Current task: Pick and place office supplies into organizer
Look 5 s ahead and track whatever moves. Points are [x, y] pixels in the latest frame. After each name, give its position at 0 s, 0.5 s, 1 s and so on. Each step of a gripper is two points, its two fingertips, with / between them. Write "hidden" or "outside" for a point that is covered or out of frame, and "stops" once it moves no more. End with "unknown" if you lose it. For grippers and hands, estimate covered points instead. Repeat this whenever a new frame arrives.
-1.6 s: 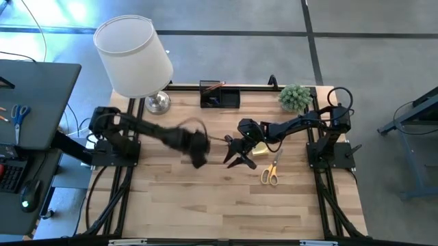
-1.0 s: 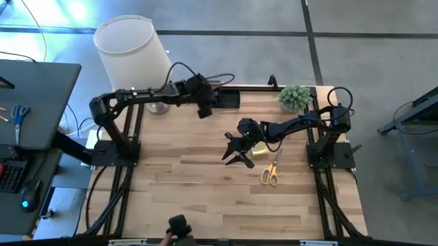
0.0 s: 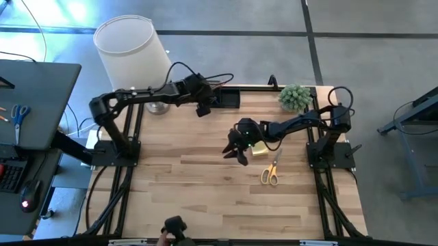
robot's left gripper: [204, 90]/[208, 101] [226, 115]/[226, 120] [226, 123]/[225, 125] [220, 105]/[220, 105] [219, 105]/[219, 105] [219, 113]/[219, 114] [219, 117]/[219, 117] [218, 126]/[218, 127] [218, 126]/[218, 126] [216, 119]/[216, 119] [211, 115]/[211, 115]
robot's right gripper: [224, 158]/[223, 154] [245, 148]/[246, 143] [256, 123]/[259, 121] [253, 130]/[255, 129] [258, 149]/[258, 149] [258, 152]/[259, 152] [260, 161]/[260, 161] [263, 167]/[263, 167] [260, 153]/[261, 153] [254, 123]/[254, 123] [257, 148]/[257, 148]

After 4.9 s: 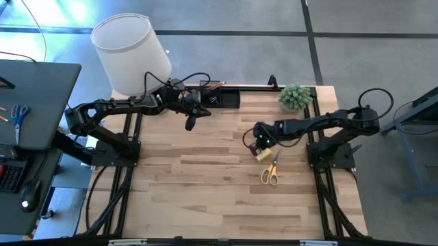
yellow sticky note pad: [262, 151] hidden hidden hidden [275, 159] stops
robot's right gripper: [257, 144]/[257, 144] [263, 157]/[263, 157] [268, 162]/[270, 161] [269, 165]/[274, 162] [268, 165]/[273, 162] [269, 163]/[273, 160] [260, 157]/[262, 156] [274, 162]/[275, 161] [270, 186]/[271, 185] [269, 184]/[269, 176] [276, 191]/[274, 181]

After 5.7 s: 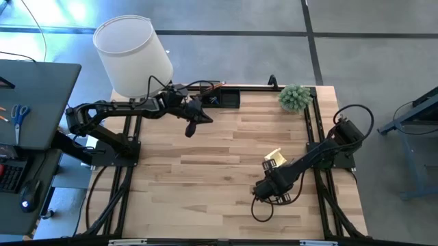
yellow-handled scissors: hidden hidden hidden [261, 179] [254, 173] [242, 161] [226, 142] [211, 103] [205, 79] stops
robot's left gripper: [213, 121]/[213, 121] [213, 121]/[213, 121] [213, 121]/[213, 121] [213, 121]/[213, 121] [206, 119]/[206, 119] [201, 120]/[201, 120] [188, 118]/[188, 118] [184, 119]/[184, 119] [185, 116]/[185, 117] [182, 103]/[182, 103] [182, 103]/[182, 103]
robot's right gripper: [275, 187]/[272, 178] [276, 187]/[273, 179] [272, 187]/[271, 182] [255, 184]/[255, 180] [245, 174]/[245, 171] [233, 161]/[234, 158] [217, 147]/[219, 143] [194, 103]/[196, 99] [197, 74]/[199, 71] [202, 69]/[203, 67] [200, 78]/[201, 75]

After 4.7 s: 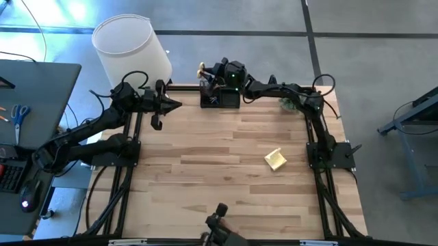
yellow sticky note pad: [275, 159] [275, 159] [275, 159] [275, 159] [275, 159] [275, 159] [277, 160] [283, 162] [288, 164] stops
robot's left gripper: [182, 103]/[182, 103] [182, 103]/[182, 103] [182, 105]/[182, 105] [182, 111]/[182, 111] [184, 118]/[184, 118] [186, 118]/[186, 118] stops
robot's right gripper: [200, 72]/[202, 70] [199, 79]/[202, 74] [200, 80]/[204, 74] [228, 111]/[231, 105] [252, 138]/[256, 133] [262, 148]/[264, 143] [265, 155]/[268, 151] [274, 162]/[277, 157] [283, 168]/[287, 164] [294, 171]/[299, 168] [293, 172]/[298, 170]

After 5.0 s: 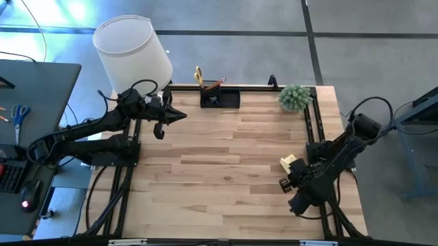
robot's right gripper: [293, 172]/[298, 170] [289, 180]/[294, 177] [281, 179]/[285, 176] [281, 177]/[285, 174] [290, 172]/[295, 169] [295, 174]/[301, 172] [291, 172]/[296, 170] [289, 173]/[294, 171] [288, 173]/[293, 171] [286, 171]/[290, 169] [286, 172]/[290, 171]

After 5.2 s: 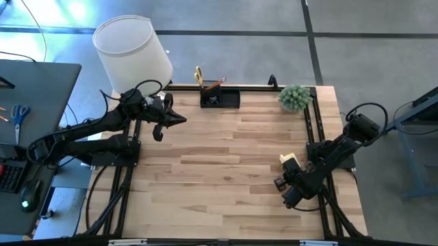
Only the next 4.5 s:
robot's left gripper: [186, 120]/[186, 120] [187, 119]/[187, 119] [187, 119]/[187, 119] [187, 119]/[187, 119] [187, 119]/[187, 119] [187, 117]/[187, 117] [185, 111]/[185, 111] stops
robot's right gripper: [287, 172]/[289, 171] [282, 169]/[282, 169] [286, 166]/[287, 166] [285, 164]/[291, 160] [283, 165]/[288, 161] [283, 167]/[289, 164] [283, 168]/[289, 166] [284, 167]/[293, 163] [288, 168]/[296, 165] [288, 166]/[288, 166]

